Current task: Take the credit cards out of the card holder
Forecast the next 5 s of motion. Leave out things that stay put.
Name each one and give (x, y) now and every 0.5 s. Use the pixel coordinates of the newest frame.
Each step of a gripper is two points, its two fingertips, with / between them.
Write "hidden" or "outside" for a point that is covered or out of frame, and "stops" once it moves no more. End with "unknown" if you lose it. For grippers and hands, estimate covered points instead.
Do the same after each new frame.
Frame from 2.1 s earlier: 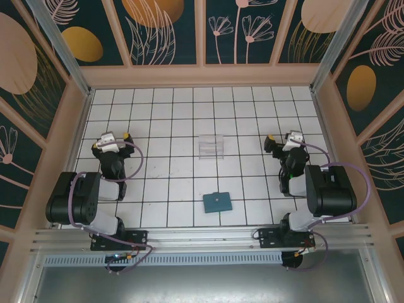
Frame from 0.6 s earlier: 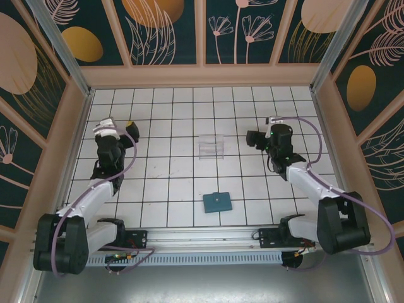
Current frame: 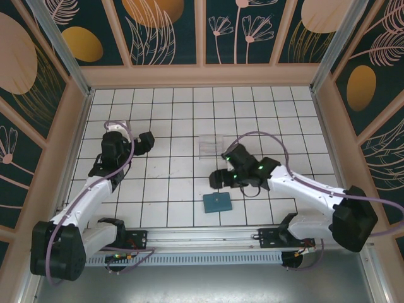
teal card holder: (217, 203) (217, 203) (218, 202) (217, 200) (214, 198) (213, 198) (210, 197) stops
robot's left gripper: (132, 138)/(149, 134) (133, 139)/(151, 135) (133, 138)/(151, 134) (133, 138)/(151, 134) (134, 139)/(152, 134) (159, 148)/(174, 147) (176, 159)/(188, 161) (201, 173)/(207, 182) (203, 183)/(204, 193) (206, 190)/(207, 198) (206, 191)/(207, 199)
robot's right gripper: (213, 182)/(229, 180) (201, 217)/(219, 215) (211, 208)/(229, 211) (213, 195)/(231, 199) (200, 181)/(218, 183) (212, 190)/(226, 191) (208, 197)/(219, 199) (221, 187)/(232, 190) (220, 188)/(230, 191) (214, 186)/(223, 189) (212, 187)/(220, 189)

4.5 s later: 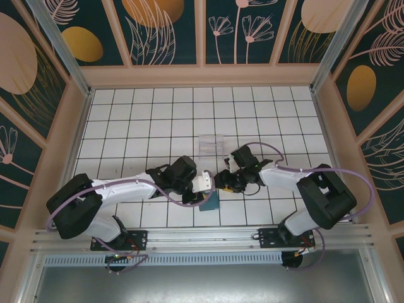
robot's left gripper: (206, 190)/(206, 198) (206, 191)/(207, 199) (206, 192)/(207, 201) (207, 193)/(208, 198) (207, 193)/(207, 195) (204, 190)/(204, 191) (198, 183)/(202, 189) (200, 168)/(208, 172) (209, 180)/(222, 184) (204, 189)/(216, 192) (196, 191)/(204, 193)
robot's right gripper: (214, 186)/(223, 189) (212, 187)/(220, 189) (212, 187)/(218, 189) (213, 187)/(218, 189) (214, 187)/(216, 188) (215, 185)/(216, 185) (217, 185)/(219, 186) (221, 183)/(228, 185) (230, 182)/(238, 184) stops

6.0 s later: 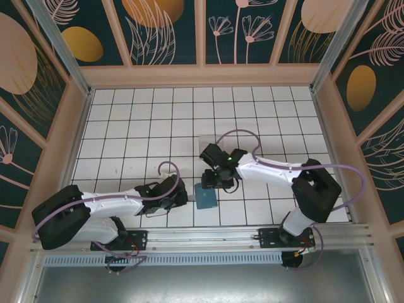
teal card holder: (206, 196) (208, 195) (210, 196) (211, 197) (211, 198) (212, 201) (212, 200) (213, 197) (213, 194) (213, 190) (212, 189)
white patterned credit card: hidden hidden hidden hidden (211, 199) (212, 201) (213, 201) (212, 197) (211, 193) (209, 190) (207, 188)
robot's left gripper: (185, 197)/(186, 197) (187, 197)/(187, 197) (189, 198)/(189, 198) (189, 198)/(189, 198) (189, 198)/(190, 198) (189, 198)/(189, 197) (189, 197)/(189, 197) (189, 197)/(189, 197) (184, 187)/(184, 186) stops
robot's right gripper: (207, 185)/(218, 185) (197, 187)/(214, 184) (202, 189)/(219, 184) (204, 189)/(221, 184) (208, 189)/(224, 185) (216, 189)/(227, 188) (221, 195)/(232, 195) (227, 192)/(228, 192) (221, 179)/(223, 180) (229, 183)/(239, 184) (231, 183)/(241, 184)

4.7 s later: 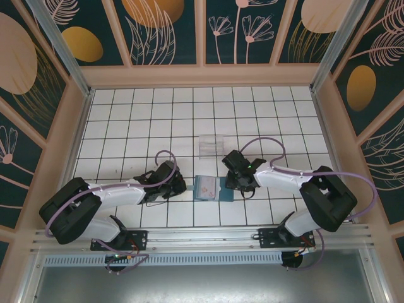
robot's left gripper: (183, 187)/(184, 186) (184, 188)/(184, 188) (184, 189)/(185, 189) (184, 189)/(185, 189) (181, 187)/(186, 186) (188, 170)/(194, 169) (197, 181)/(204, 181) (195, 186)/(203, 186) (197, 186)/(199, 186) stops
robot's right gripper: (231, 184)/(240, 185) (230, 177)/(239, 179) (219, 169)/(229, 171) (201, 172)/(209, 173) (216, 188)/(223, 189) (219, 192)/(224, 192) (220, 191)/(224, 192) (221, 192)/(224, 192) (220, 191)/(223, 192) (212, 187)/(215, 188) (212, 187)/(215, 188)

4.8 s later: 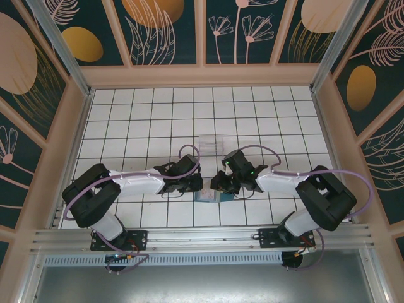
white patterned credit card: (207, 189) (208, 189) (209, 189) (209, 189) (209, 189) (209, 189) (209, 189) (211, 189) (212, 190) (213, 190) (217, 190)
robot's right gripper: (212, 187)/(215, 188) (214, 186)/(217, 188) (214, 187)/(218, 188) (213, 186)/(217, 188) (213, 187)/(216, 188) (213, 188)/(216, 189) (215, 188)/(215, 189) (219, 188)/(220, 189) (217, 188)/(220, 190) (217, 189)/(219, 190) (222, 189)/(222, 189)

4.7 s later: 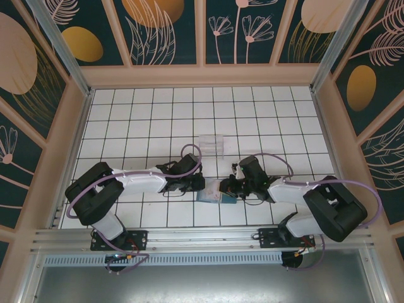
teal card holder: (217, 191) (217, 190) (215, 190) (212, 190) (209, 189) stops
white patterned credit card: (213, 190) (219, 189) (227, 184) (224, 176) (221, 167) (225, 159) (230, 151) (213, 141) (208, 134) (208, 129) (206, 134)
robot's right gripper: (219, 189)/(220, 190) (225, 189)/(225, 189) (229, 184)/(229, 184) (227, 173)/(227, 173) (225, 168)/(225, 168) (229, 162)/(229, 162) (233, 153)/(233, 153) (220, 141)/(220, 141) (215, 137)/(215, 136) (216, 131)/(216, 131) (214, 137)/(214, 137)

